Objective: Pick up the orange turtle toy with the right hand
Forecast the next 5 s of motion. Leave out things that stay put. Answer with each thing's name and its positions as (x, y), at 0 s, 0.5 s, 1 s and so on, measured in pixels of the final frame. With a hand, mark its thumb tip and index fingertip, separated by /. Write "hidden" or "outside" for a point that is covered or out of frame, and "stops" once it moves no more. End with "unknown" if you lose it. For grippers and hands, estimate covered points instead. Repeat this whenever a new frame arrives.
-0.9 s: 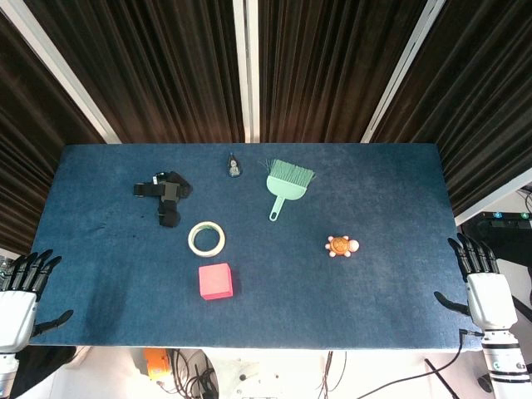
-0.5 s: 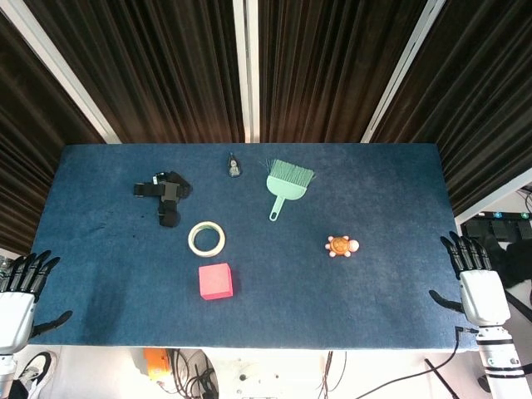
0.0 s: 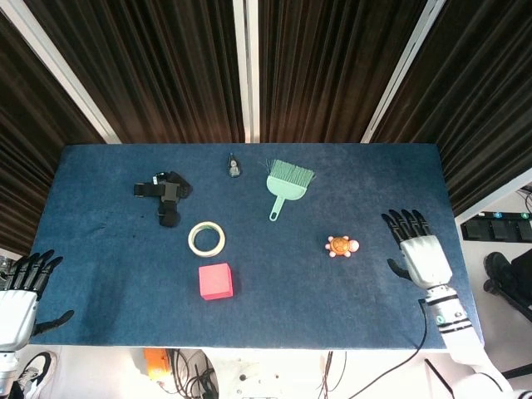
right robot hand: (388, 260)/(382, 214) (343, 250)/(330, 214) (343, 251)/(331, 219) (341, 253)/(331, 229) (338, 252)/(332, 233) (335, 250)/(329, 234) (338, 252)/(328, 224) (336, 251)/(331, 230) stops

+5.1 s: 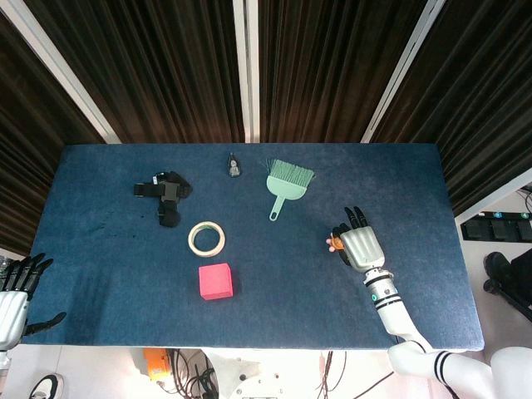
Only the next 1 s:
right robot hand: (338, 250)/(333, 232) (332, 245)/(328, 229) (343, 263)/(330, 219)

